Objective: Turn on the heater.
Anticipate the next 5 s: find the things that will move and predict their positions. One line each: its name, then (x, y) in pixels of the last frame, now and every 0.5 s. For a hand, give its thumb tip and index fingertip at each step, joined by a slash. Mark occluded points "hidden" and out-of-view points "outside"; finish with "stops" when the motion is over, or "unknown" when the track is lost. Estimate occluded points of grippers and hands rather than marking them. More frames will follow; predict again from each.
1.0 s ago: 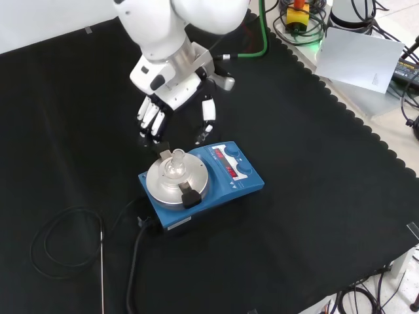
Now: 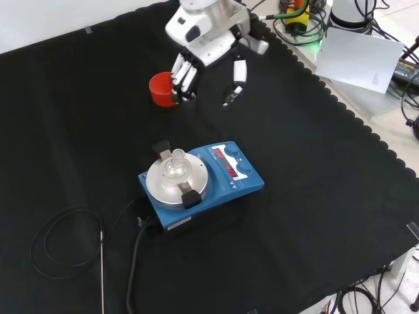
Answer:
white and black five-fingered robot hand: (225, 104)/(188, 100) (245, 100)/(208, 99) (259, 103)/(227, 107) (259, 103)/(238, 116) (264, 111)/(245, 128) (266, 119)/(248, 138) (266, 122)/(247, 143) (268, 121)/(243, 146) (269, 120)/(240, 149) (273, 125)/(244, 157) (275, 128)/(246, 161)

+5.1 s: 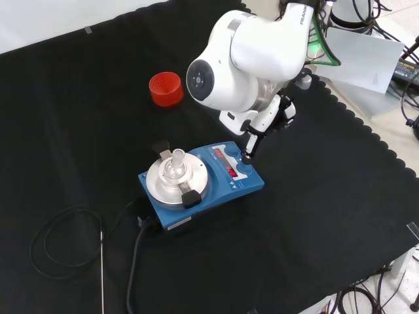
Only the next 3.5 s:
white and black five-fingered robot hand: (275, 129)/(246, 162) (274, 130)/(245, 162) (273, 130)/(245, 163) (273, 131)/(245, 164) (273, 132)/(245, 165) (276, 133)/(246, 167) (278, 134)/(247, 169) (280, 135)/(248, 171)

